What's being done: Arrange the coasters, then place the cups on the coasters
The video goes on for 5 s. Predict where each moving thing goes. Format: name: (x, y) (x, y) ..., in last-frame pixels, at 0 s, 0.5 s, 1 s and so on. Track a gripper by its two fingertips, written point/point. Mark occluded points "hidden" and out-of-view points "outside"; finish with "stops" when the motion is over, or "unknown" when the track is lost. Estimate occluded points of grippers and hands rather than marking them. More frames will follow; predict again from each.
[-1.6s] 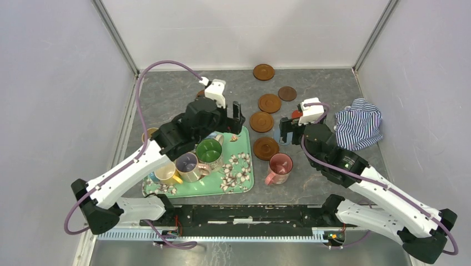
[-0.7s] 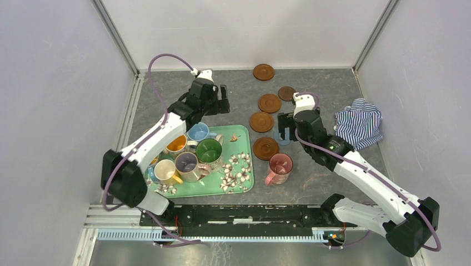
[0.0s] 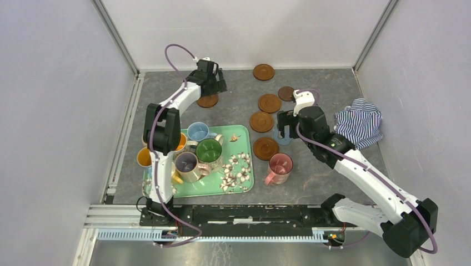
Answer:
brown wooden coaster: (207, 98) (202, 98) (197, 97) (180, 95) (168, 95) (163, 95) stops
robot's left gripper: (208, 94)/(225, 89) (208, 98)/(224, 94) (194, 95)/(210, 90) (177, 93)/(191, 85) (163, 95)/(177, 85) (160, 92)/(174, 83) (171, 87)/(185, 78) (210, 75)/(227, 70) (244, 78)/(262, 76) (255, 76)/(271, 74) (260, 72)/(275, 68)
robot's right gripper: (278, 125)/(300, 120) (278, 126)/(299, 121) (276, 128)/(297, 123) (274, 131)/(294, 125) (273, 131)/(294, 126) (273, 131)/(294, 126) (274, 131)/(295, 125) (280, 126)/(302, 121) (287, 126)/(311, 122) (290, 130)/(313, 126) (285, 125)/(308, 121)

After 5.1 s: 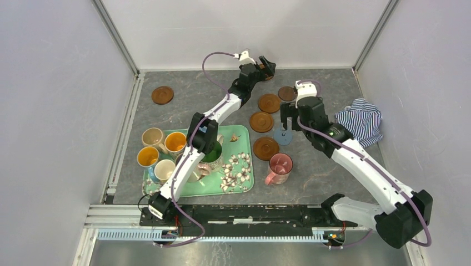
brown wooden coaster: (263, 72) (263, 72) (263, 72) (263, 72) (262, 72) (256, 72) (242, 81) (224, 89) hidden (219, 91) (219, 92)
robot's left gripper: (260, 70)/(274, 65) (253, 66)/(267, 60) (232, 47)/(249, 39) (217, 72)/(237, 68) (216, 74)/(236, 71) (218, 76)/(238, 73) (219, 76)/(238, 74) (197, 82)/(216, 76) (189, 88)/(207, 80) (205, 83)/(220, 74) (221, 85)/(236, 77)
robot's right gripper: (284, 118)/(307, 115) (281, 72)/(302, 75) (279, 66)/(296, 71) (270, 72)/(285, 75) (264, 71)/(277, 73) (261, 74)/(268, 74) (247, 85)/(252, 83) (228, 95)/(232, 94) (204, 95)/(209, 94) (233, 79)/(246, 80) (255, 92)/(274, 92)

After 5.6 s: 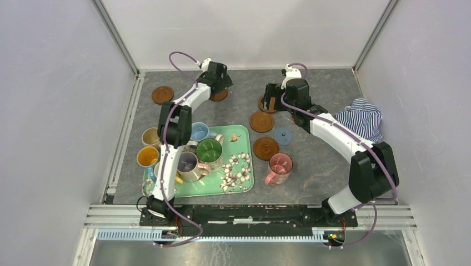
brown wooden coaster: (218, 93) (199, 94) (193, 95) (191, 95) (190, 95) hidden (190, 95) stops
brown wooden coaster: (269, 103) (269, 103) (269, 103) (269, 103) (269, 103) (269, 103) (269, 103) (269, 103) (269, 103) (264, 102) (241, 99)
robot's left gripper: (213, 92)/(228, 84) (193, 94)/(207, 84) (189, 94)/(203, 85) (187, 94)/(201, 85) (187, 88)/(202, 80) (214, 88)/(232, 82) (254, 95)/(272, 93) (265, 101)/(282, 100) (267, 101)/(284, 101) (261, 100)/(278, 98) (237, 97)/(254, 93)
robot's right gripper: (263, 100)/(282, 99) (262, 103)/(281, 102) (262, 104)/(280, 103) (262, 106)/(281, 104) (265, 108)/(284, 106) (270, 115)/(290, 113) (286, 121)/(308, 120) (294, 116)/(317, 116) (299, 118)/(323, 118) (299, 119)/(323, 119) (297, 122)/(320, 121)

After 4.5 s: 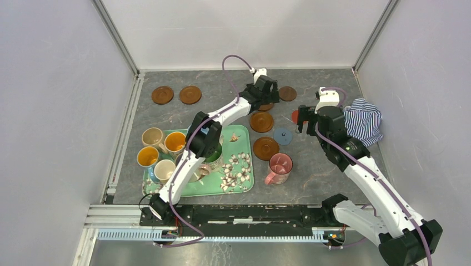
brown wooden coaster: (263, 102) (239, 99) (228, 97) (220, 95) stops
robot's left gripper: (259, 99)/(276, 97) (236, 97)/(252, 93) (224, 94)/(241, 89) (217, 92)/(233, 86) (219, 90)/(235, 85) (219, 87)/(235, 81) (220, 94)/(236, 89) (221, 99)/(237, 94) (221, 86)/(238, 81) (223, 89)/(241, 85) (213, 101)/(233, 99)
robot's right gripper: (299, 119)/(323, 119) (296, 122)/(320, 121) (296, 122)/(319, 122) (294, 124)/(317, 122) (293, 125)/(316, 123) (292, 126)/(314, 124) (292, 126)/(314, 124) (292, 125)/(315, 124) (291, 126)/(313, 125) (282, 128)/(302, 125) (271, 122)/(289, 119)

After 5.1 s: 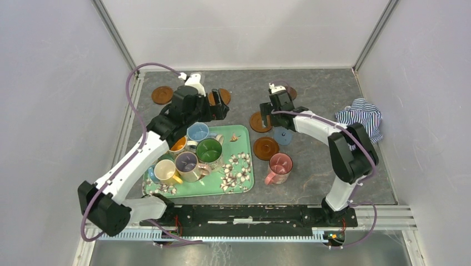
brown wooden coaster: (261, 122) (261, 122) (257, 111) (252, 101) (249, 97) stops
brown wooden coaster: (266, 148) (266, 148) (266, 148) (266, 148) (266, 148) (266, 148) (266, 148) (266, 148) (266, 148) (265, 147) (264, 138)
robot's left gripper: (208, 109)/(228, 108) (202, 117)/(223, 117) (201, 117)/(222, 118) stops
robot's right gripper: (266, 122)/(284, 119) (262, 124)/(278, 122) (259, 114)/(271, 113) (253, 101)/(265, 100) (249, 99)/(261, 98) (246, 97)/(261, 95) (252, 90)/(271, 88) (267, 121)/(287, 118) (271, 144)/(290, 138) (269, 146)/(287, 137) (265, 134)/(282, 126)

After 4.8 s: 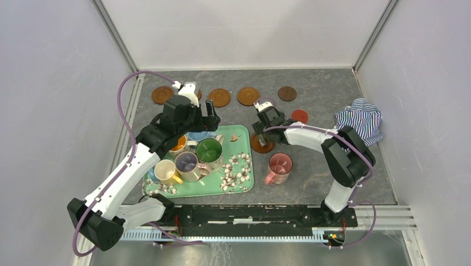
brown wooden coaster: (263, 143) (266, 128) (268, 117) (269, 108) (271, 102) (276, 94) stops
small dark brown coaster: (287, 93) (287, 93) hidden hidden hidden (296, 91) (297, 91) hidden hidden hidden hidden
robot's right gripper: (266, 139)/(284, 130) (269, 123)/(287, 117) (271, 106)/(289, 101) (271, 98)/(289, 93) (274, 92)/(291, 89) (285, 89)/(303, 88) (284, 87)/(302, 87) (283, 91)/(301, 91) (281, 95)/(299, 94) (282, 98)/(300, 98) (278, 97)/(295, 96)

